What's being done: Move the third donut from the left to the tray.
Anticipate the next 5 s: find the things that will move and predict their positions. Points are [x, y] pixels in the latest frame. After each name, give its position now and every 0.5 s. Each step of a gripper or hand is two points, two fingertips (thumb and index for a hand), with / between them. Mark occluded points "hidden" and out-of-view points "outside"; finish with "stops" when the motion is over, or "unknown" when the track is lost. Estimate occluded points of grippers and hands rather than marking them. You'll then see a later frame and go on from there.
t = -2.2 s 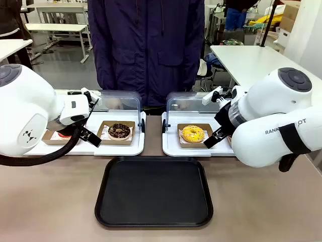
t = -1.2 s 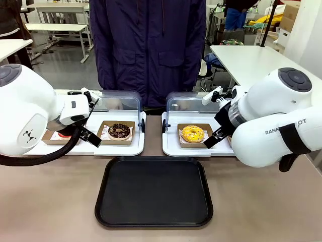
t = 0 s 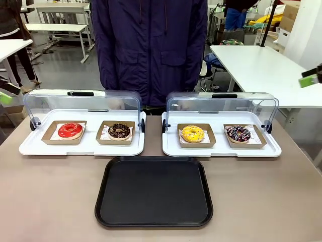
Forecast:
robot's left gripper: [18, 104]/[26, 94] [5, 106]/[15, 94] [3, 107]/[12, 97] outside outside stops
robot's right gripper: [302, 76]/[298, 82] [317, 86]/[317, 93] [318, 86]/[318, 92] outside outside stops

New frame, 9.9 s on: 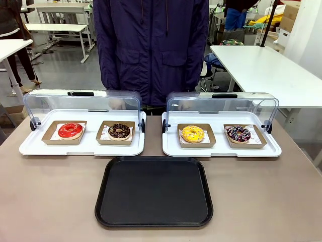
hand on the left: [124, 108]/[120, 113] [124, 108]/[120, 113] [124, 108]/[120, 113] [124, 108]/[120, 113] [124, 108]/[120, 113] [124, 108]/[120, 113] [124, 108]/[120, 113] [123, 108]/[119, 113] [121, 108]/[117, 113] [113, 108]/[108, 113] [104, 108]/[100, 113]
hand on the right: outside outside outside outside outside outside [205, 66]/[201, 77] [200, 74]/[197, 86] [195, 83]/[193, 96] [193, 83]/[194, 96] [192, 83]/[193, 96]

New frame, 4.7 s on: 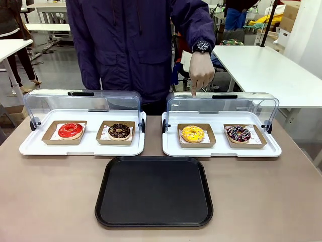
hand on the left: [108, 108]/[104, 113] [102, 108]/[98, 113] [113, 108]/[109, 113] [122, 108]/[118, 113] stops
robot's right gripper: outside outside outside [271, 77]/[271, 85] [231, 101]/[231, 114] [229, 106]/[229, 119] [220, 116]/[222, 130] [215, 128]/[218, 143] [211, 132]/[215, 147] [210, 134]/[214, 150] [210, 134]/[213, 151]

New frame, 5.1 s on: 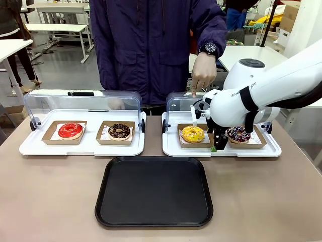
yellow donut in cardboard box: [195, 135] [195, 135] [195, 135] [194, 135] [194, 133] [194, 133] [194, 130] [193, 127] [189, 127] [180, 133] [176, 136]
hand on the right: [195, 84]/[194, 96] [195, 84]/[194, 96] [195, 84]/[194, 96] [195, 84]/[194, 96] [195, 84]/[194, 96] [195, 84]/[194, 96] [195, 83]/[194, 96] [189, 89]/[189, 99] [180, 99]/[183, 105] outside outside
robot's right gripper: [210, 134]/[213, 151] [209, 134]/[212, 150] [209, 138]/[210, 149] [208, 143]/[209, 146] [209, 145]/[209, 146] [209, 145]/[209, 146] [209, 143]/[209, 143] [209, 140]/[209, 140] [206, 140]/[206, 141] [197, 148]/[197, 149] [191, 153]/[191, 153]

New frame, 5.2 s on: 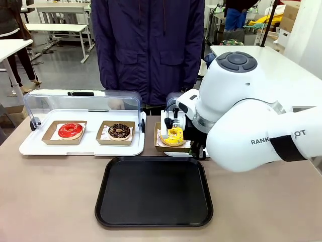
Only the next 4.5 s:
yellow donut in cardboard box: [175, 138] [164, 153] [155, 164] [154, 171] [154, 175] [153, 177] stops
robot's right gripper: [191, 153]/[191, 154] [181, 170]/[181, 170] [174, 181]/[174, 181] [172, 188]/[172, 189] [170, 196]/[170, 196] [171, 189]/[170, 205] [171, 184]/[170, 207] [172, 171]/[171, 197] [177, 164]/[176, 192] [177, 166]/[176, 193]

